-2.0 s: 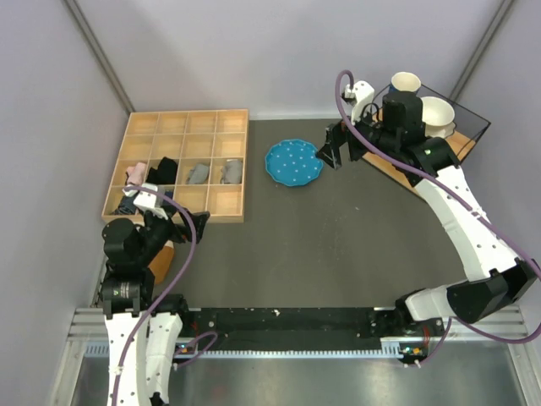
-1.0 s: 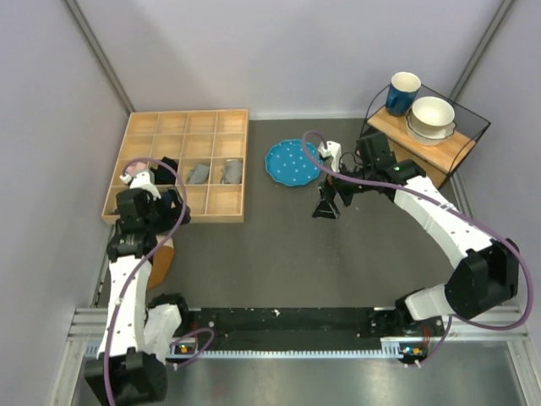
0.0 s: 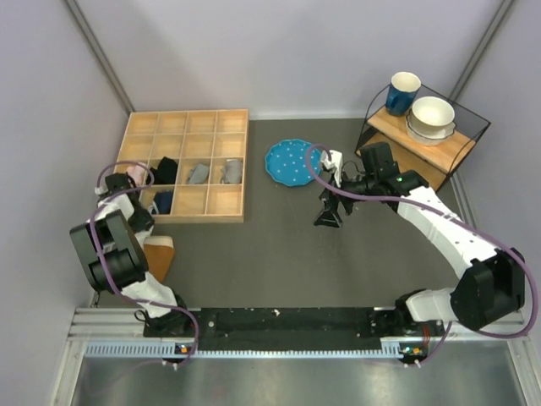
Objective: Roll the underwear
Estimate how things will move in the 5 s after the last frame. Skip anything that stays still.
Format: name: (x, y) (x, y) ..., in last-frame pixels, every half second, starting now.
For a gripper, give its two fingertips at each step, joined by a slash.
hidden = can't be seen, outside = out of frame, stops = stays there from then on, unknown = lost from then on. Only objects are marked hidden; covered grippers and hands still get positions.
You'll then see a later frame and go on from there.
white underwear: (139, 234) (141, 220) (192, 206) (292, 234) (295, 251) (293, 251) (293, 251) (289, 249) (279, 213) (261, 255) (279, 243)
robot's left gripper: (130, 241)/(145, 231) (133, 213)/(134, 213) (207, 194)/(208, 194) (282, 236)/(288, 236) (243, 217)/(262, 223) (260, 265)/(273, 266) (282, 264)/(286, 265) (278, 250)/(278, 250) (271, 209)/(271, 209) (273, 237)/(273, 237) (290, 222)/(290, 222)
robot's right gripper: (313, 222)/(320, 198) (312, 225)/(318, 202) (315, 228)/(318, 203) (321, 229)/(324, 202) (315, 260)/(310, 237) (313, 252)/(312, 243) (310, 244)/(310, 244) (307, 235)/(307, 235) (309, 186)/(309, 186) (318, 225)/(318, 225) (309, 249)/(308, 237)

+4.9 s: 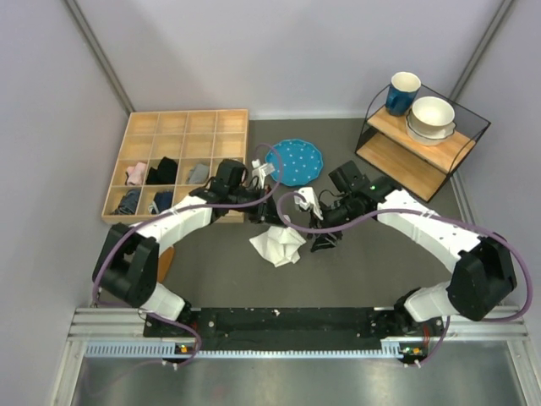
white underwear: (278, 244) (283, 235) (292, 229) (300, 226) (302, 226) (304, 229) (309, 240) (311, 234) (310, 225) stops
robot's left gripper: (287, 224)/(287, 224) (296, 213)/(296, 213) (272, 204)/(281, 204) (267, 244)/(279, 251) (273, 235)/(285, 242) (280, 239)/(280, 239) (283, 238)/(283, 238) (278, 235)/(278, 235) (269, 184)/(281, 186) (216, 181)/(240, 190) (212, 205)/(236, 214)
robot's right gripper: (309, 249)/(308, 238) (301, 232)/(304, 227) (310, 221)/(310, 221) (318, 215)/(318, 215) (318, 216)/(318, 216) (317, 217)/(317, 217) (322, 229)/(322, 229) (329, 225)/(329, 225) (338, 212)/(344, 201) (335, 268)/(327, 256) (335, 268)/(330, 260)

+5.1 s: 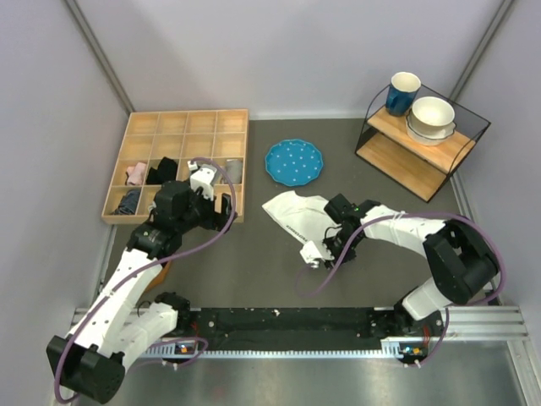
white underwear: (310, 224) (309, 236) (308, 245) (311, 243) (313, 241) (315, 239) (312, 239) (310, 239) (309, 239) (309, 239) (306, 249)
robot's left gripper: (212, 204)/(235, 214) (212, 204)/(236, 214) (229, 212)/(248, 222) (268, 238)/(281, 244) (268, 235)/(282, 240) (266, 231)/(280, 237) (275, 213)/(289, 218) (268, 211)/(282, 217) (269, 211)/(279, 215) (274, 215)/(274, 216) (271, 212)/(271, 212)
robot's right gripper: (334, 266)/(330, 260) (327, 268)/(327, 268) (309, 280)/(305, 273) (328, 238)/(329, 230) (329, 230)/(329, 230) (327, 204)/(331, 197) (339, 242)/(336, 225) (341, 271)/(333, 258) (343, 273)/(336, 263) (336, 267)/(336, 266) (333, 289)/(333, 289)

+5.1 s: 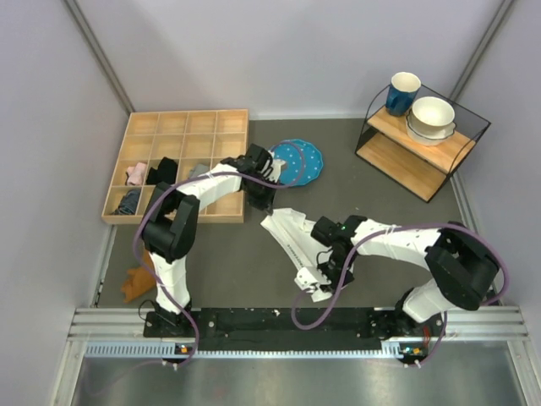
white underwear: (305, 250) (308, 254) (309, 253) (309, 251) (309, 249) (309, 249) (309, 249) (309, 249) (310, 250) (314, 253) (317, 258)
robot's left gripper: (271, 213)/(271, 213) (260, 200)/(268, 203) (229, 196)/(246, 202) (258, 229)/(270, 232) (261, 201)/(274, 207) (261, 216)/(271, 221) (265, 221)/(272, 224) (270, 219)/(272, 220) (279, 218)/(279, 218) (289, 229)/(289, 229) (304, 241)/(304, 241)
robot's right gripper: (332, 293)/(332, 292) (318, 255)/(317, 249) (320, 238)/(320, 236) (328, 223)/(330, 219) (320, 213)/(323, 204) (314, 222)/(315, 213) (314, 223)/(314, 213) (313, 223)/(313, 214) (313, 224)/(313, 215) (316, 223)/(316, 213) (321, 220)/(321, 210)

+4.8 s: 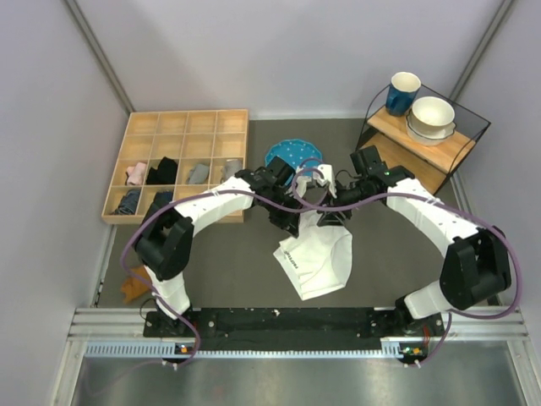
robot's left gripper: (298, 236)/(298, 236) (314, 249)/(314, 249) (319, 258)/(319, 258) (323, 266)/(323, 266) (325, 270)/(325, 270) (324, 282)/(324, 282) (321, 280)/(327, 283) (307, 271)/(318, 279) (304, 255)/(314, 260) (314, 242)/(324, 246) (322, 241)/(327, 243)
robot's right gripper: (318, 223)/(318, 213) (327, 220)/(328, 209) (332, 226)/(333, 215) (336, 233)/(337, 223) (339, 237)/(340, 227) (338, 238)/(338, 228) (338, 238)/(339, 228) (341, 231)/(342, 220) (342, 225)/(344, 219) (345, 229)/(347, 226) (345, 233)/(347, 230)

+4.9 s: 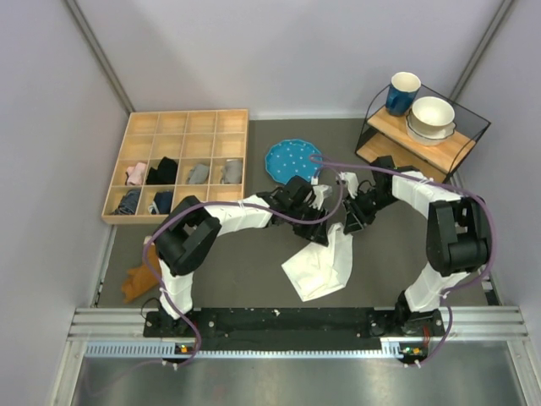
robot's left gripper: (319, 240)/(327, 244) (327, 244)/(327, 244) (337, 244)/(337, 244) (344, 251)/(344, 251) (347, 249)/(348, 250) (346, 246)/(349, 247) (303, 237)/(310, 241) (293, 249)/(299, 252) (278, 230)/(293, 239) (283, 242)/(296, 269) (282, 259)/(290, 287)
robot's right gripper: (345, 232)/(347, 229) (345, 236)/(345, 235) (343, 229)/(343, 229) (345, 228)/(345, 228) (347, 228)/(348, 227) (350, 218)/(352, 216) (340, 212)/(342, 207) (335, 232)/(338, 228) (343, 236)/(346, 233) (341, 274)/(331, 245) (343, 291)/(332, 275)

